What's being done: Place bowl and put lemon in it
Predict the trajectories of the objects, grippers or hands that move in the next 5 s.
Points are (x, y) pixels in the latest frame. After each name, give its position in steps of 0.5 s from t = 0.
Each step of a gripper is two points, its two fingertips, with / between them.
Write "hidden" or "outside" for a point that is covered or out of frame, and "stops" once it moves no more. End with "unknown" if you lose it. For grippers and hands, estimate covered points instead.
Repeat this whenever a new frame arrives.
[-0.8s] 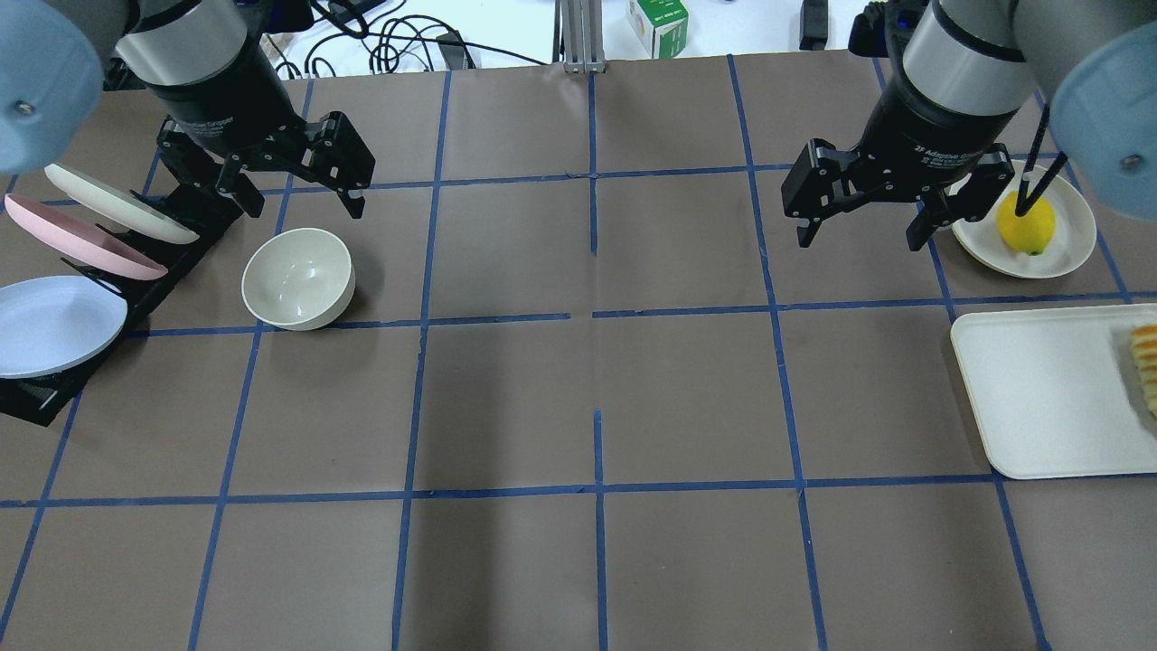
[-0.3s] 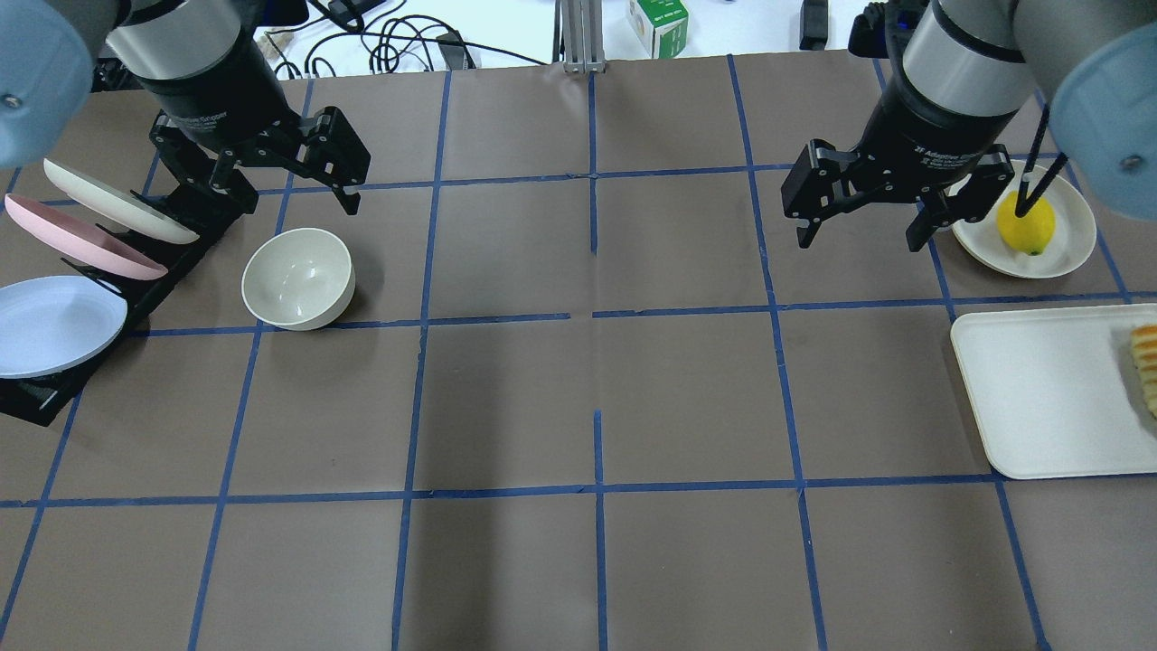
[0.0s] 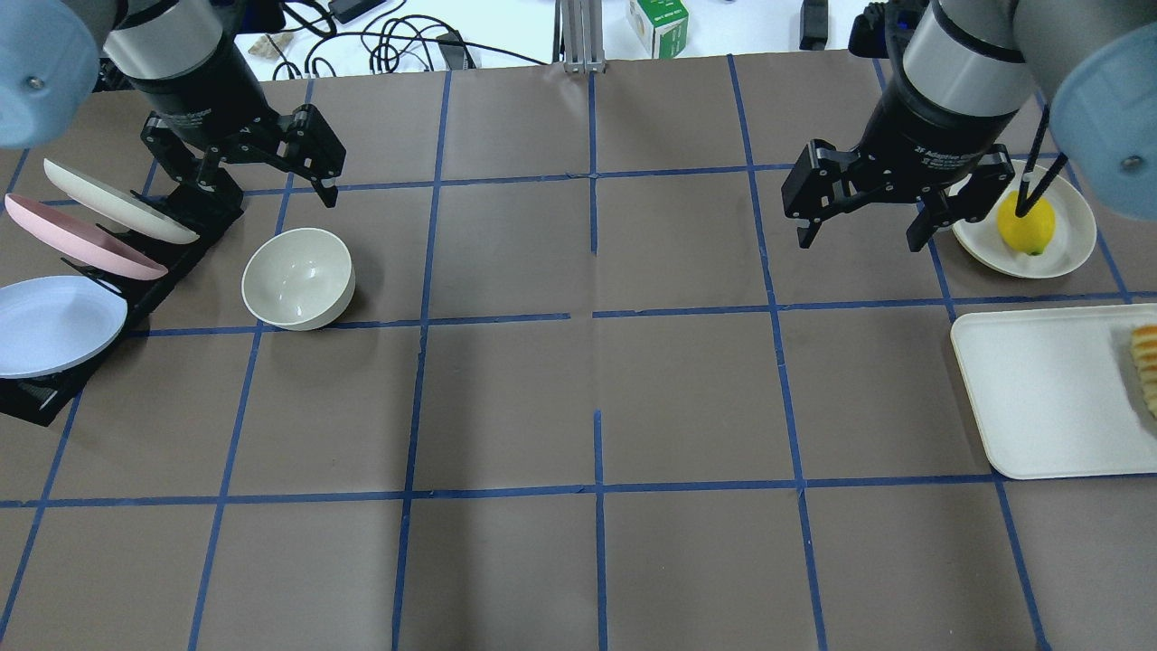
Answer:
white bowl: (298, 278) (298, 278) (298, 278) (298, 278) (298, 278) (315, 269) (388, 253) (502, 255) (576, 273) (588, 286) (588, 289)
yellow lemon: (1025, 222) (1025, 222) (1025, 222) (1025, 222) (1025, 222) (1025, 222) (1025, 222) (1026, 222) (1034, 227) (1024, 224) (956, 219)
robot's left gripper: (243, 204)/(329, 201) (222, 216)/(291, 216) (221, 260)/(280, 262) (232, 287)/(285, 286) (247, 293)/(285, 290) (270, 290)/(270, 290) (344, 268)/(344, 268) (465, 263)/(465, 263) (537, 284)/(537, 284) (544, 302)/(544, 302) (506, 284)/(540, 280)
robot's right gripper: (806, 240)/(906, 244) (843, 211)/(942, 220) (936, 182)/(1027, 189) (993, 181)/(1075, 180) (1025, 195)/(1100, 191) (1018, 201)/(1086, 195) (1002, 212)/(1067, 206) (996, 218)/(1059, 215) (1011, 227)/(1055, 226) (1014, 223)/(1062, 226) (933, 210)/(985, 216)

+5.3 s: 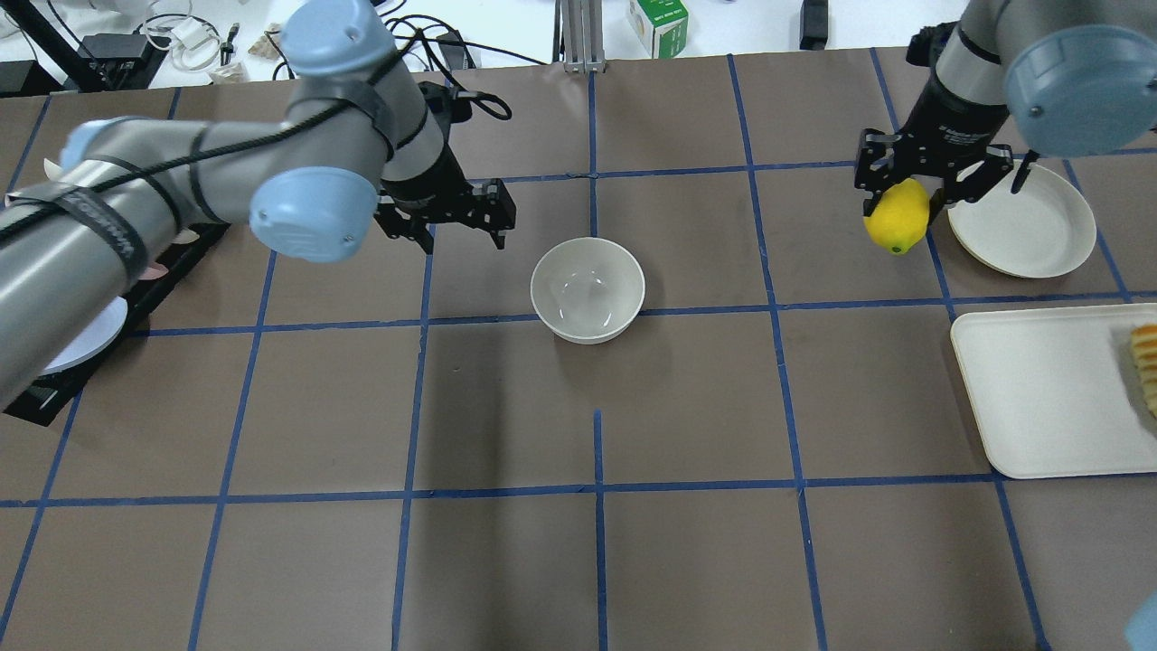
yellow lemon: (897, 217) (763, 237) (657, 260) (603, 278) (590, 294) (589, 298) stops
robot's left gripper: (437, 250)/(500, 245) (281, 209)/(360, 203) (245, 209)/(331, 203) (241, 209)/(331, 205) (250, 211)/(339, 208) (248, 209)/(337, 206) (247, 206)/(338, 203) (244, 200)/(336, 197) stops
robot's right gripper: (870, 212)/(923, 219) (731, 233)/(783, 243) (623, 251)/(671, 260) (581, 273)/(626, 279) (571, 288)/(614, 294) (569, 291)/(612, 297) (565, 264)/(632, 274) (674, 210)/(751, 220) (786, 201)/(877, 207) (838, 206)/(941, 208) (840, 205)/(943, 206)

